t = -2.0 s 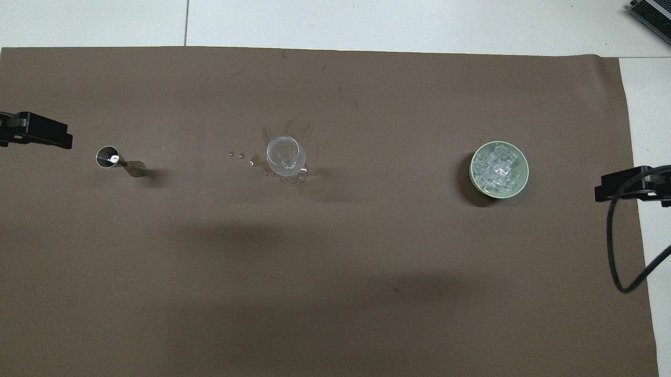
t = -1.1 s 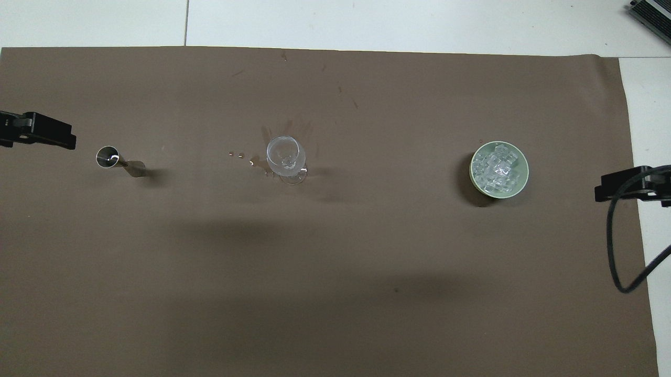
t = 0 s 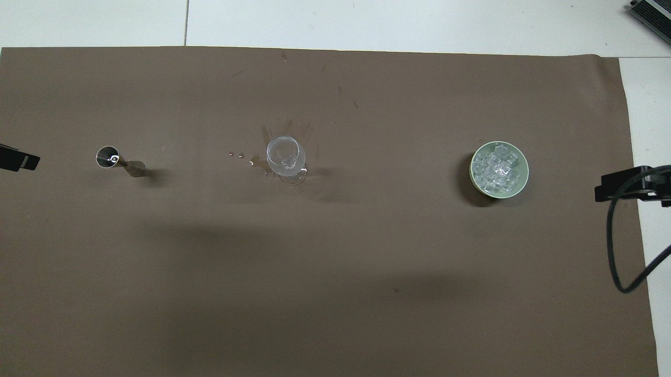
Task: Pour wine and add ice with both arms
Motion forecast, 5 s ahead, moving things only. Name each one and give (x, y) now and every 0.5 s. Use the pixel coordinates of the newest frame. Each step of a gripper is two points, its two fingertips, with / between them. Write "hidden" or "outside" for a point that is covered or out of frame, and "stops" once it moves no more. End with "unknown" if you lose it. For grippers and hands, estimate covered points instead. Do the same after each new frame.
robot's left gripper: (31, 162)/outside (13, 182)/outside (35, 182)/(31, 150) (74, 183)/(74, 151) (94, 189)/(96, 154) (99, 183)/(98, 148) (111, 183)/(110, 150) (116, 182)/(115, 151) (127, 181)/(127, 151) stops

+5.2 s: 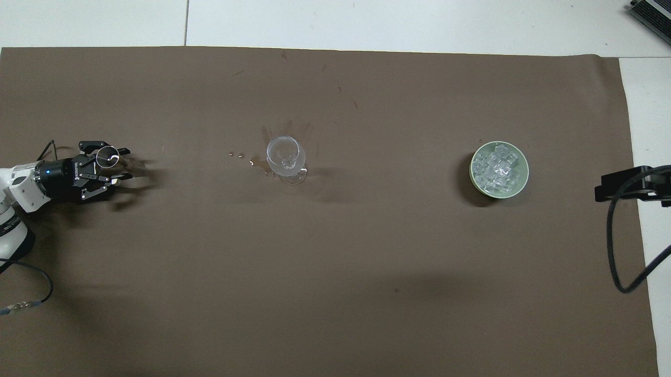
metal jigger: (120, 162) (120, 162) (119, 162) (119, 158) (129, 138) (172, 128) (210, 133) (232, 135) (238, 133) stops
robot's left gripper: (128, 174)/(126, 152) (130, 170)/(128, 155) (128, 166)/(127, 158) (129, 164)/(128, 155) (134, 144)/(134, 134) (188, 134)/(189, 123) (225, 150)/(226, 140) (243, 142)/(243, 131) (244, 138)/(244, 127) (247, 145)/(247, 135) (243, 146)/(243, 136)

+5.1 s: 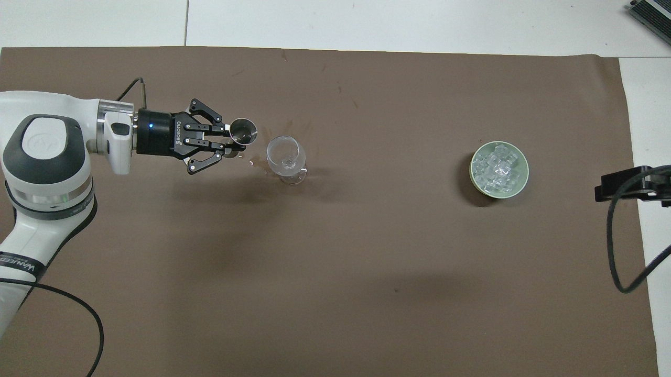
metal jigger: (240, 137) (243, 137) (253, 139) (247, 142) (252, 144) (254, 145) (252, 143) (254, 144) stops

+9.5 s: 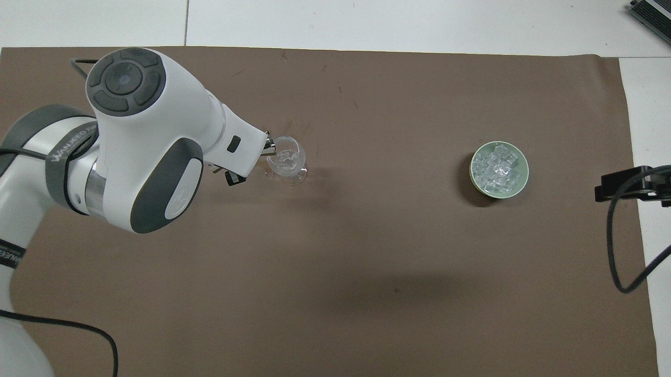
metal jigger: (256, 148) (241, 137) (220, 126) (166, 117) (105, 139) (92, 155) (94, 171) (101, 175) (105, 178) stops
robot's left gripper: (244, 159)/(241, 149) (239, 156)/(236, 145) (210, 140)/(206, 130) (158, 127)/(156, 118) (108, 149)/(108, 139) (103, 162)/(103, 153) (107, 178)/(107, 170) (112, 180)/(112, 171) (115, 182)/(115, 174) stops
robot's right gripper: (662, 199)/(600, 194) (662, 199)/(600, 194) (662, 199)/(600, 194) (662, 199)/(600, 194) (662, 199)/(600, 194) (662, 198)/(600, 193) (644, 179)/(585, 174) (597, 164)/(547, 162) (564, 157)/(520, 157) (560, 159)/(517, 159) (542, 160)/(502, 160)

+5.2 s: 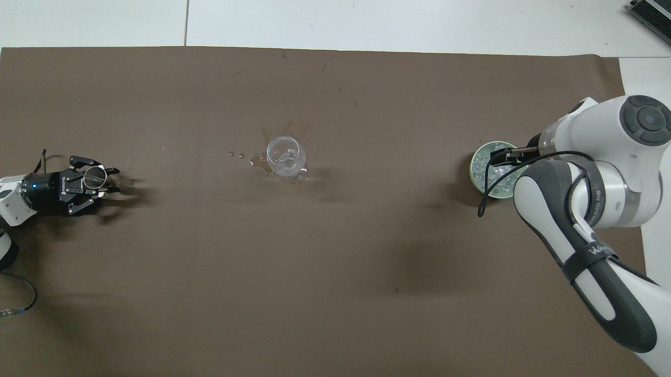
robot's left gripper: (116, 188)/(116, 171) (94, 192)/(94, 174) (42, 193)/(44, 175) (16, 181)/(19, 161) (50, 155)/(36, 137) (54, 167)/(15, 162) (40, 164)/outside (31, 167)/outside stops
robot's right gripper: (535, 161)/(495, 162) (525, 168)/(488, 170) (517, 170)/(485, 172) (519, 170)/(488, 172) (513, 169)/(485, 169) (510, 169)/(489, 170) (506, 170)/(494, 170) (511, 164)/(498, 164) (523, 156)/(509, 156) (514, 159)/(498, 158) (435, 174)/(419, 171)

